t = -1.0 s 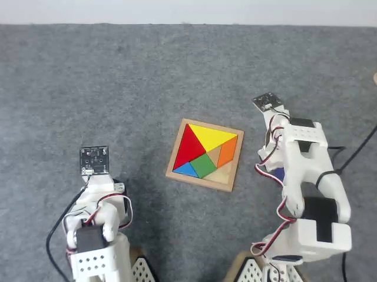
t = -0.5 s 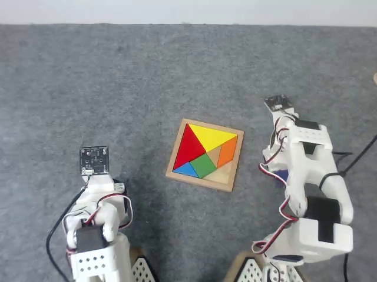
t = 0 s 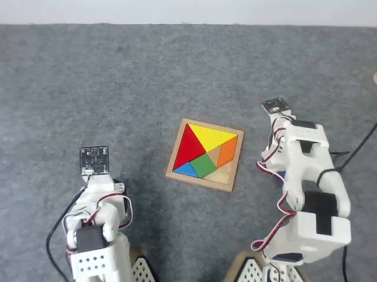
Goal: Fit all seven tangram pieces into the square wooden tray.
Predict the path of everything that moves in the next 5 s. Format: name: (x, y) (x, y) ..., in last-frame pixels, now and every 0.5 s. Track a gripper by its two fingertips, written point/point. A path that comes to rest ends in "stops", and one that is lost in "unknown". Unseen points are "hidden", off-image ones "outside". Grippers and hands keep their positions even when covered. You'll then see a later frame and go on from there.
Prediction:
purple triangle tangram piece: (285, 175) (282, 172) (234, 167) (216, 168) (219, 171) (221, 174) stops
right gripper: (281, 170)/(295, 166) (277, 166)/(291, 163) (230, 161)/(243, 163) (212, 160)/(226, 165) (215, 163)/(228, 168) (216, 166)/(230, 170) (216, 168)/(230, 171) (217, 169)/(230, 166) (218, 169)/(229, 162) (217, 174)/(227, 164) (220, 172)/(230, 163)

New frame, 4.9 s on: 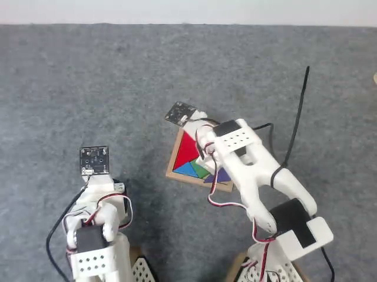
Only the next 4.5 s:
right gripper: (219, 172)/(229, 163) (224, 173)/(236, 163) (233, 179)/(242, 172) (235, 189)/(240, 184) (233, 187)/(237, 183) (236, 176)/(240, 172) (255, 176)/(260, 173) (282, 188)/(288, 187) (284, 192)/(290, 190) (284, 192)/(290, 190)

